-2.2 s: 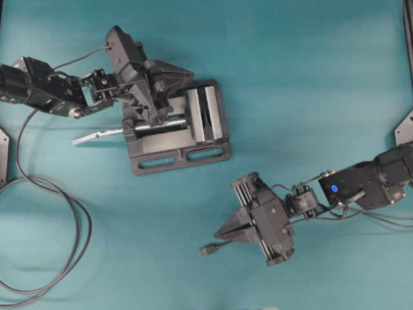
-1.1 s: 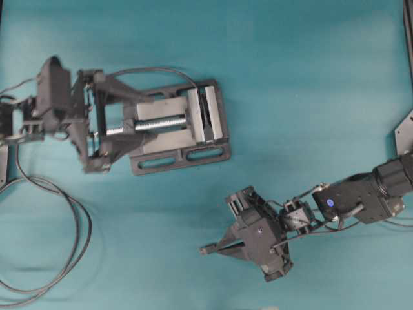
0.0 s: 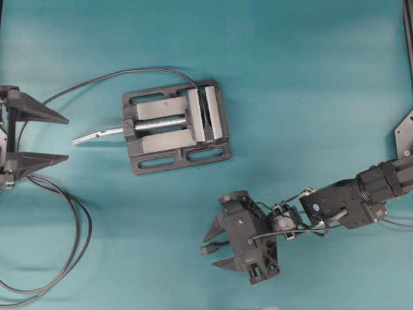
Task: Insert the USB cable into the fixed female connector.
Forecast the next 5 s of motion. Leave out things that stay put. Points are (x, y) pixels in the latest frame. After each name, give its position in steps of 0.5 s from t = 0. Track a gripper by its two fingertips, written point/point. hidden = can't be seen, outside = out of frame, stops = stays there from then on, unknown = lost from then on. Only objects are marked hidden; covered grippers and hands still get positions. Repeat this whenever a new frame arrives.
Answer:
black USB cable plug: (208, 249) (208, 249) (208, 249) (208, 249) (209, 250) (209, 252) (208, 253) (204, 251) (201, 227) (204, 206) (210, 195)
robot's left gripper: (69, 116)/(69, 163) (65, 119)/(65, 165) (65, 119)/(65, 165) (65, 120)/(65, 165) stops
robot's right gripper: (211, 271)/(200, 241) (216, 266)/(207, 237) (223, 273)/(214, 246) (224, 271)/(217, 249) (227, 271)/(221, 254) (231, 265)/(227, 254) (225, 262)/(222, 251) (220, 255)/(218, 244) (209, 230)/(211, 220) (220, 203)/(226, 195) (224, 191)/(233, 186)

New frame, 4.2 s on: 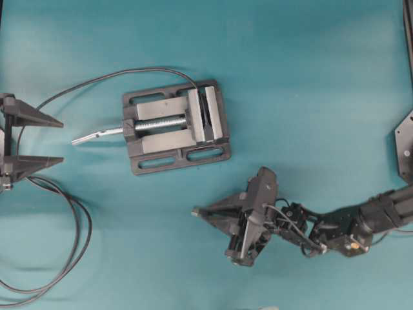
black USB cable plug: (200, 212) (206, 201) (213, 190) (219, 179) (224, 175) (221, 169) (216, 161) (215, 156) (212, 152) (210, 149) (211, 147)
robot's right gripper: (211, 215)/(215, 205) (223, 197)/(231, 190) (224, 190)/(233, 186) (223, 183)/(234, 180) (224, 179)/(235, 176) (221, 173)/(232, 171) (216, 165)/(227, 163) (214, 161)/(226, 159) (212, 157)/(223, 156) (209, 153)/(221, 151) (211, 149)/(223, 148)

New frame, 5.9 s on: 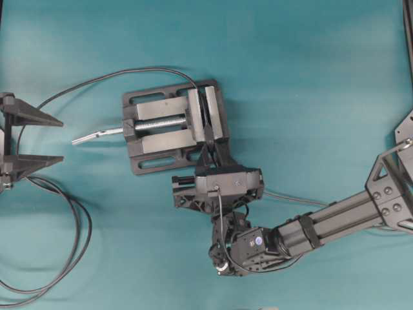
robot's right gripper: (201, 140)/(213, 138) (198, 138)/(210, 137) (196, 138)/(208, 137) (196, 139)/(208, 137) (196, 139)/(207, 137) (192, 140)/(210, 137) (195, 142)/(214, 139) (198, 165)/(217, 160) (204, 172)/(223, 164) (208, 192)/(221, 176) (247, 163)/(255, 145)

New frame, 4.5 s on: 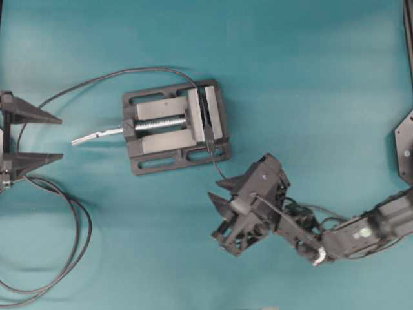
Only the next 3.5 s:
robot's right gripper: (207, 191)/(220, 175) (245, 165)/(253, 147) (285, 125)/(290, 107) (327, 113)/(332, 94) (337, 123)/(340, 103) stops

